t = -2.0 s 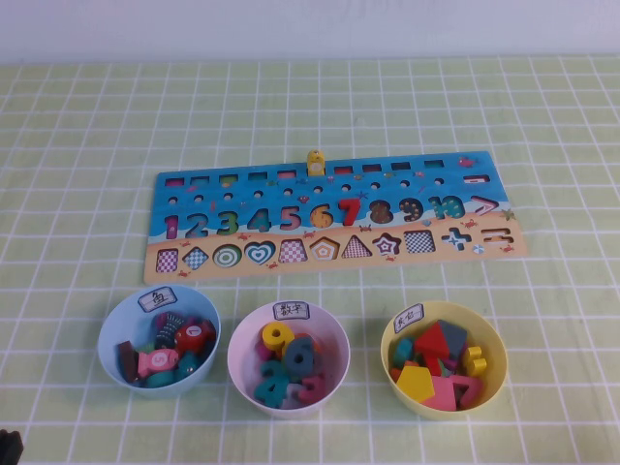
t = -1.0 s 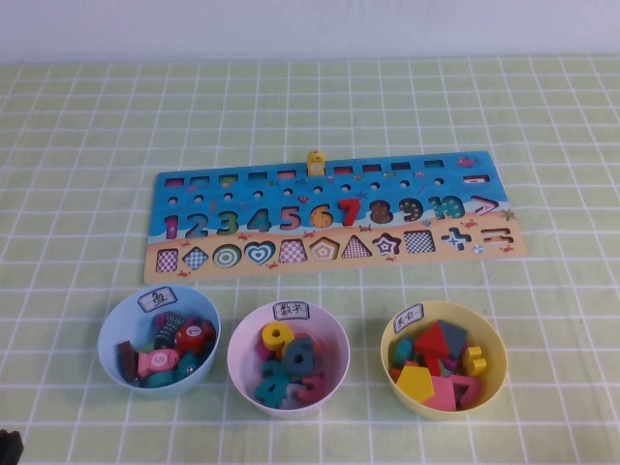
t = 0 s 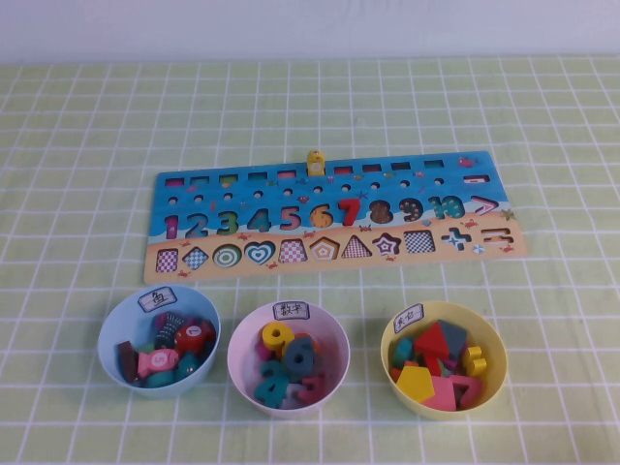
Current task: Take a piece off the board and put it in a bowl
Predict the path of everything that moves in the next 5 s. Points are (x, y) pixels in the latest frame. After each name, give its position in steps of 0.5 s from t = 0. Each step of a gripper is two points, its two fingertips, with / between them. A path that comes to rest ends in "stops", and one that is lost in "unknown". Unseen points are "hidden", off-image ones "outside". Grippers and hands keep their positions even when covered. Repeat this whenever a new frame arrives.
robot's left gripper: outside outside (15, 286)/(15, 286) (121, 169)/(121, 169) (236, 119)/(236, 119) (340, 122)/(342, 123) (310, 94)/(352, 113) (309, 121)/(347, 137) (301, 147)/(338, 161) (302, 156)/(335, 168) (314, 163)/(318, 164)

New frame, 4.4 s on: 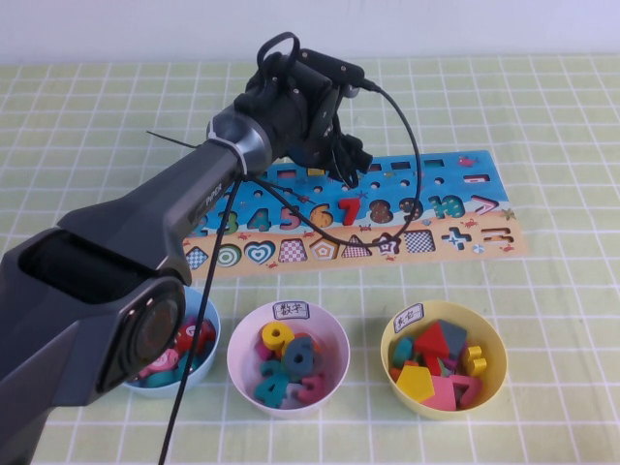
yellow fish piece: (316, 163) (316, 163) (316, 163) (316, 163) (316, 163) (316, 163) (316, 163) (316, 163) (316, 163) (316, 163) (269, 124)
robot's left gripper: (302, 153)/(338, 166) (312, 163)/(320, 166) (319, 144)/(321, 145) (313, 133)/(340, 143) (311, 145)/(348, 158) (309, 150)/(345, 163) (293, 145)/(328, 155) (300, 157)/(330, 166) (304, 157)/(327, 163) (308, 156)/(323, 159) (293, 96)/(308, 100)

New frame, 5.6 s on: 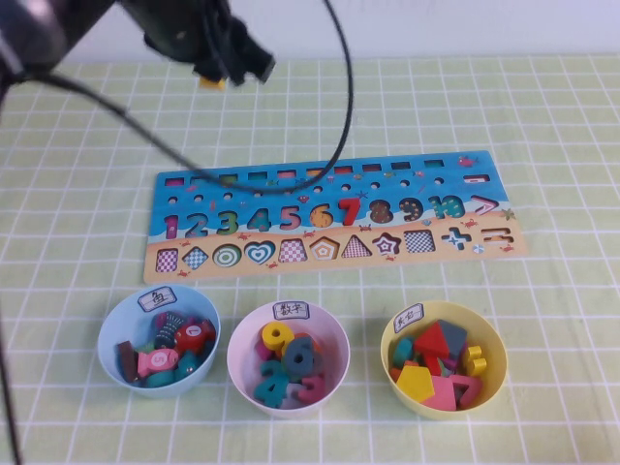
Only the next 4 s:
yellow fish piece: (212, 77) hidden hidden (144, 336) stops
robot's left gripper: (204, 60)/(223, 70) (121, 249)/(142, 257) (146, 299)/(165, 306) (141, 283)/(182, 298) (47, 273)/(48, 273) outside outside (16, 385)/(16, 385) outside

